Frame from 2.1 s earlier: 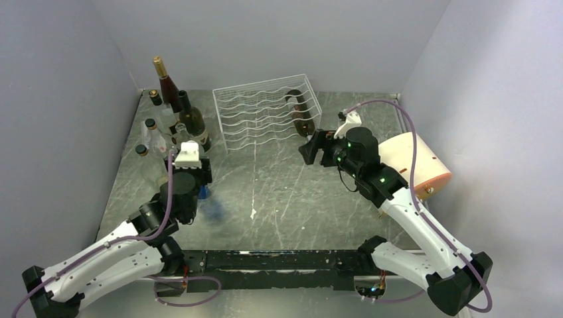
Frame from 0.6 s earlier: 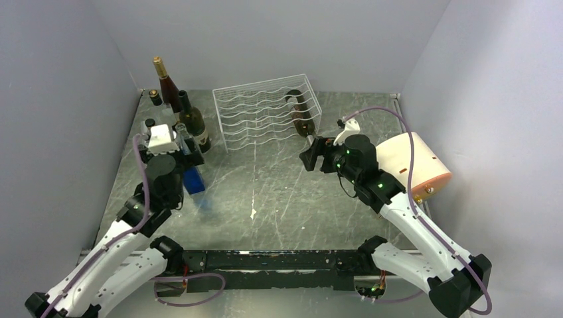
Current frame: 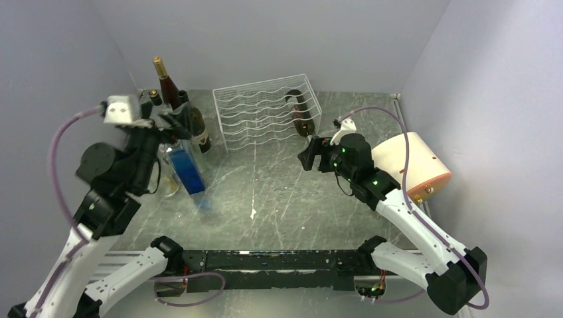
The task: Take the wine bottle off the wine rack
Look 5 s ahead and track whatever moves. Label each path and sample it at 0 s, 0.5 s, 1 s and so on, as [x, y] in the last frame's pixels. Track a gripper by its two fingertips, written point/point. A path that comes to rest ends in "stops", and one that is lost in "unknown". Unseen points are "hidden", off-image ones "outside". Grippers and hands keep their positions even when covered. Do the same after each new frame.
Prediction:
dark wine bottle with label: [302, 116] [302, 116] [302, 116] [302, 116] [302, 116] [303, 124] [302, 138] [300, 154] [287, 168] [273, 181] [266, 189]
robot's left gripper: [154, 100]/[189, 102] [230, 101]/[254, 113] [229, 110]/[252, 123] [230, 110]/[253, 123] [232, 111]/[254, 124] [234, 112]/[256, 125] [237, 115]/[258, 129] [257, 131]/[274, 151] [285, 166]/[291, 192] [297, 179]/[298, 205] [295, 188]/[296, 212]
robot's right gripper: [300, 155]/[322, 153] [301, 162]/[324, 163] [303, 146]/[324, 147] [302, 145]/[317, 146] [303, 136]/[310, 137] [304, 143]/[311, 144] [309, 155]/[316, 156] [308, 170]/[314, 171] [304, 182]/[310, 182] [288, 200]/[293, 199] [287, 202]/[291, 202]

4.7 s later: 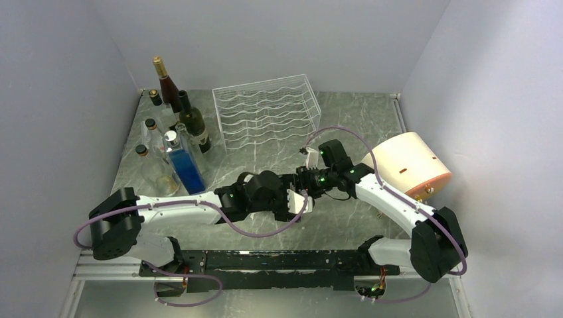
dark wine bottle with label: [268, 185] [264, 191] [260, 195] [258, 198] [249, 196] [237, 192] [224, 188] [217, 189] [214, 189] stops
robot's left gripper: [297, 183]/[298, 209] [294, 185]/[297, 206] [292, 185]/[295, 200] [288, 185]/[293, 199] [277, 182]/[282, 191] [245, 176]/[252, 182] [222, 162]/[230, 166] [207, 166]/[216, 168] [200, 168]/[215, 169] [193, 169]/[220, 170] [176, 157]/[207, 158]
robot's right gripper: [288, 201]/[293, 200] [285, 202]/[289, 202] [281, 199]/[288, 198] [280, 197]/[285, 197] [276, 184]/[285, 180] [286, 153]/[305, 147] [274, 174]/[291, 167] [243, 197]/[258, 186] [242, 193]/[257, 182] [244, 192]/[259, 180] [251, 186]/[268, 173]

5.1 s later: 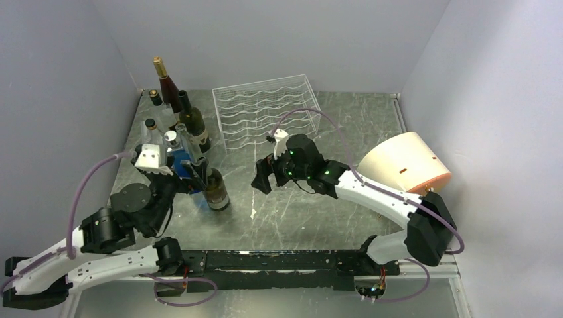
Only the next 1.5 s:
robot's left gripper: [176, 155]/[207, 158] [205, 121]/[239, 135] [177, 66]/[211, 73] [133, 57]/[171, 60]
robot's right gripper: [252, 184]/[270, 170] [271, 155]/[293, 145] [321, 113]/[349, 113] [386, 85]/[419, 94]

